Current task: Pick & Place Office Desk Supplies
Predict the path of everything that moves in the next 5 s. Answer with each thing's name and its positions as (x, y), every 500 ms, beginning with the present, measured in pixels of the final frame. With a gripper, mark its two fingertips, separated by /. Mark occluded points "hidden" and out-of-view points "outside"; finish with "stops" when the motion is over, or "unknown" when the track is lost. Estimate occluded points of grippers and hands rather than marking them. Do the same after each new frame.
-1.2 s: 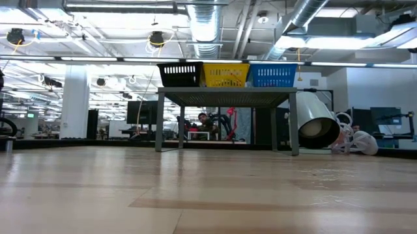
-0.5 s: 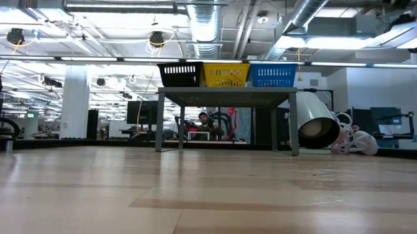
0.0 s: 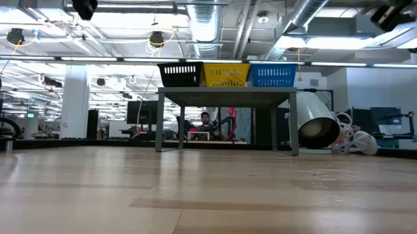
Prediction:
robot's left gripper: outside (112, 12)/outside (106, 29)/(96, 12) (106, 55)/(96, 40) (108, 65)/(99, 53) (104, 65)/(93, 53) stops
robot's right gripper: outside outside outside/(365, 14) (374, 20)/(362, 37) (372, 27)/(360, 42) stops

